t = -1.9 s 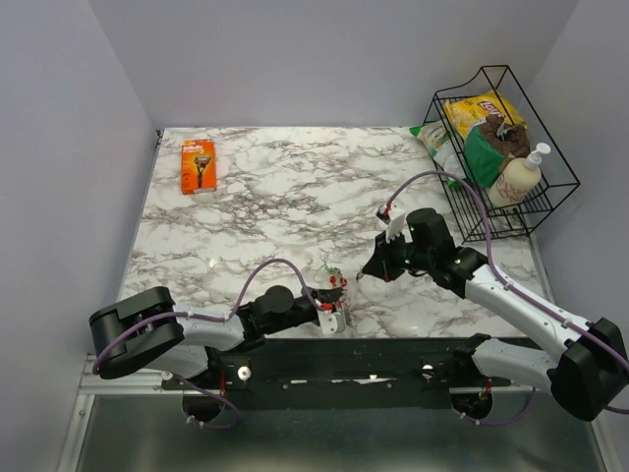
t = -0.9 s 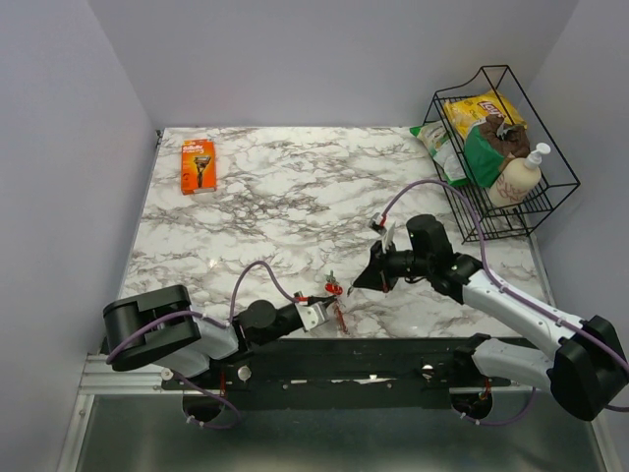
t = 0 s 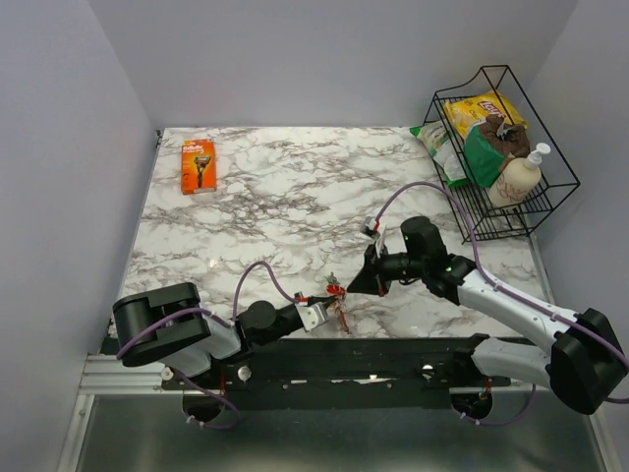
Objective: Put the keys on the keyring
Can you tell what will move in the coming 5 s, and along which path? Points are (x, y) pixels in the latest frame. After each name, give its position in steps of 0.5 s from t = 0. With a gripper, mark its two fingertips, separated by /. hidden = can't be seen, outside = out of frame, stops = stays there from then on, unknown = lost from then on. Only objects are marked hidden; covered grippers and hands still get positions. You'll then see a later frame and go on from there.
robot's left gripper: (338, 297)/(338, 297) (339, 297)/(339, 297) (338, 297)/(338, 297) (337, 298)/(337, 298) (337, 298)/(337, 298) (337, 299)/(337, 299) (337, 300)/(337, 300) (338, 301)/(338, 301) (339, 303)/(339, 303) (333, 289)/(333, 289) (324, 288)/(324, 288)
robot's right gripper: (347, 289)/(347, 289) (344, 294)/(344, 294) (345, 294)/(345, 294) (344, 297)/(344, 297) (344, 301)/(344, 301) (342, 300)/(342, 300) (342, 301)/(342, 301) (342, 304)/(342, 304) (342, 298)/(342, 298) (341, 297)/(341, 297) (344, 290)/(344, 290)

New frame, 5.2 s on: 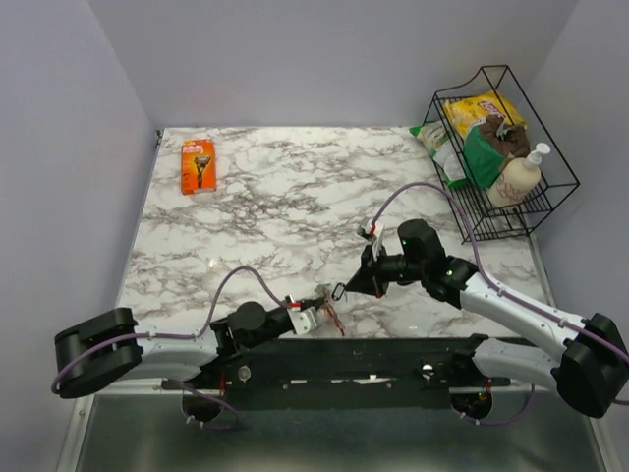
red-handled metal keyring holder: (330, 309) (334, 307) (345, 256) (346, 279) (336, 305) (333, 302) (334, 300) (337, 297) (328, 302) stops
key with black tag: (339, 291) (355, 282) (356, 282) (362, 282) (361, 288) (361, 288) (361, 285) (364, 283) (374, 286) stops
robot's left gripper: (328, 299)/(328, 299) (333, 290)/(333, 290) (336, 249)/(336, 249) (342, 267)/(342, 267) (337, 290)/(337, 290) (334, 286)/(334, 286) (332, 287)/(332, 287) (331, 284)/(331, 284) (329, 287)/(329, 287) (329, 267)/(334, 278) (323, 245)/(341, 271)
robot's right gripper: (346, 287)/(346, 287) (357, 280)/(357, 280) (363, 277)/(363, 277) (366, 276)/(366, 276) (365, 280)/(365, 280) (367, 282)/(367, 282) (364, 276)/(364, 276) (368, 276)/(368, 276) (370, 277)/(373, 276) (360, 283)/(382, 272) (357, 286)/(378, 275)

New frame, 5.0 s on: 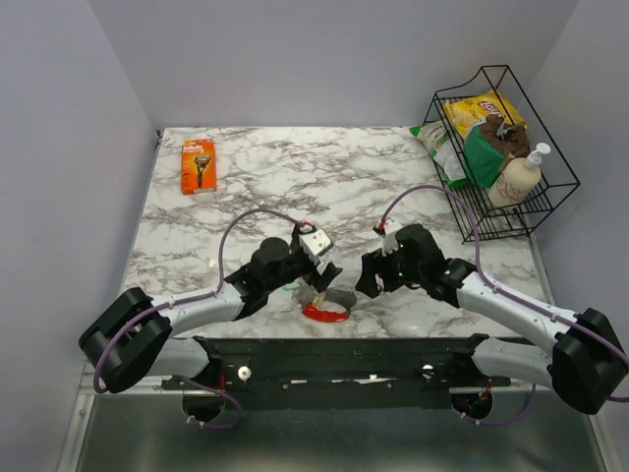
robot's left gripper: (322, 242)/(341, 267) (306, 234)/(332, 248) (308, 246)/(331, 259) (326, 261)/(346, 275) (318, 259)/(339, 272) (329, 270)/(345, 282) (338, 277)/(349, 287) (338, 286)/(346, 294) (343, 285)/(346, 288) (341, 284)/(341, 284) (339, 281)/(339, 281)
robot's right gripper: (357, 286)/(378, 275) (355, 286)/(376, 275) (351, 281)/(368, 272) (354, 273)/(372, 268) (355, 275)/(370, 271) (355, 278)/(368, 275) (355, 280)/(367, 277) (356, 280)/(368, 277) (360, 278)/(373, 276) stops

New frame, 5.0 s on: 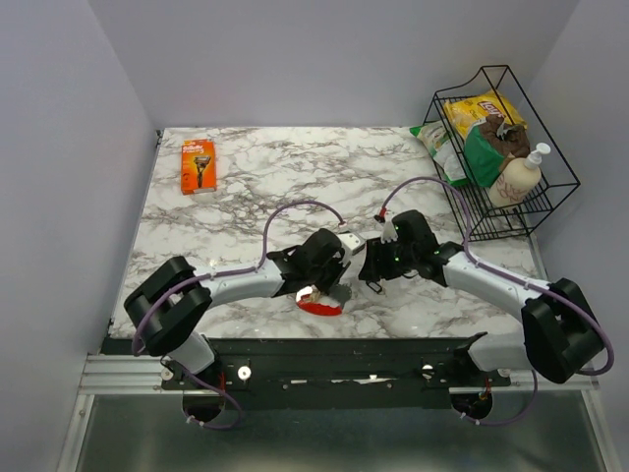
red-handled metal keyring holder: (323, 297) (323, 302) (334, 300) (337, 298) (323, 302) (324, 292) (325, 282) (325, 282) (325, 282) (325, 279) (328, 270)
robot's left gripper: (339, 281)/(339, 281) (337, 286)/(337, 286) (337, 283)/(337, 283) (334, 285)/(334, 285) (333, 282)/(333, 282) (336, 264)/(336, 264) (329, 262)/(329, 262) (329, 263)/(329, 263) (329, 262)/(329, 262) (323, 260)/(328, 263) (313, 236)/(331, 251)
robot's right gripper: (359, 276)/(371, 273) (357, 266)/(367, 259) (353, 276)/(359, 264) (352, 279)/(357, 266) (353, 278)/(360, 268) (362, 278)/(371, 274) (358, 271)/(366, 268) (349, 268)/(357, 266) (347, 267)/(350, 266) (346, 262)/(346, 262) (345, 248)/(345, 248)

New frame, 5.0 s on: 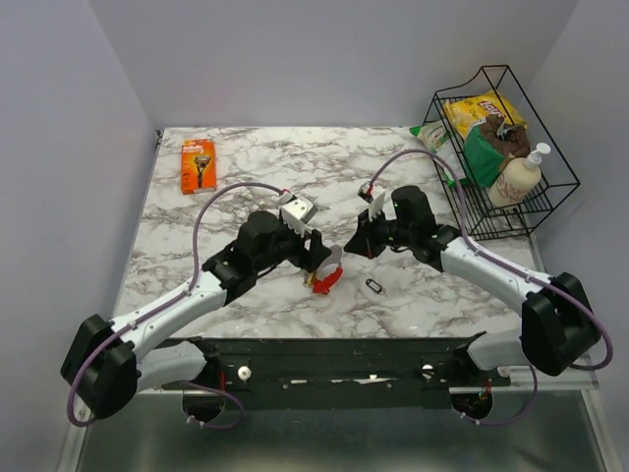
red-handled metal keyring holder: (328, 270) (337, 270) (336, 285) (338, 283) (340, 285) (340, 284) (340, 283) (342, 284) (346, 285) stops
robot's left gripper: (313, 236)/(332, 251) (332, 247)/(340, 263) (339, 253)/(342, 263) (333, 257)/(334, 262) (338, 257)/(339, 263) (340, 256)/(341, 262) (343, 257)/(343, 258) (342, 258)/(342, 261) (342, 252)/(343, 260) (343, 253)/(345, 261) (347, 261)/(347, 261)
robot's right gripper: (345, 248)/(345, 248) (343, 253)/(343, 253) (342, 258)/(342, 258) stops

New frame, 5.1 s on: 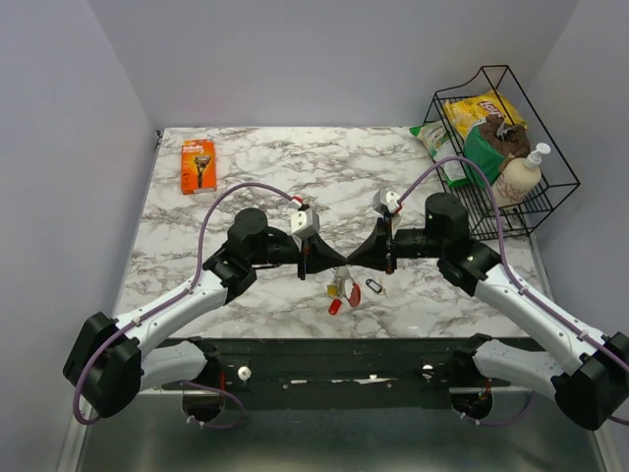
red-handled metal keyring holder: (348, 286) (347, 284) (350, 290) (344, 289) (340, 285) (341, 278) (342, 278) (343, 286) (343, 288) (339, 290) (337, 293)
robot's left gripper: (347, 261)/(347, 261) (345, 262)/(345, 262) (347, 273)/(347, 273) (341, 280)/(341, 280) (336, 275)/(336, 275) (331, 260)/(331, 260) (341, 261)/(341, 261) (340, 269)/(340, 269) (340, 269)/(340, 269) (341, 268)/(341, 268) (334, 243)/(342, 270)
robot's right gripper: (346, 260)/(346, 260) (352, 254)/(362, 227) (353, 260)/(364, 232) (355, 259)/(366, 230) (353, 264)/(363, 235) (352, 276)/(353, 248) (349, 271)/(348, 248) (345, 269)/(344, 257) (343, 266)/(343, 265) stops

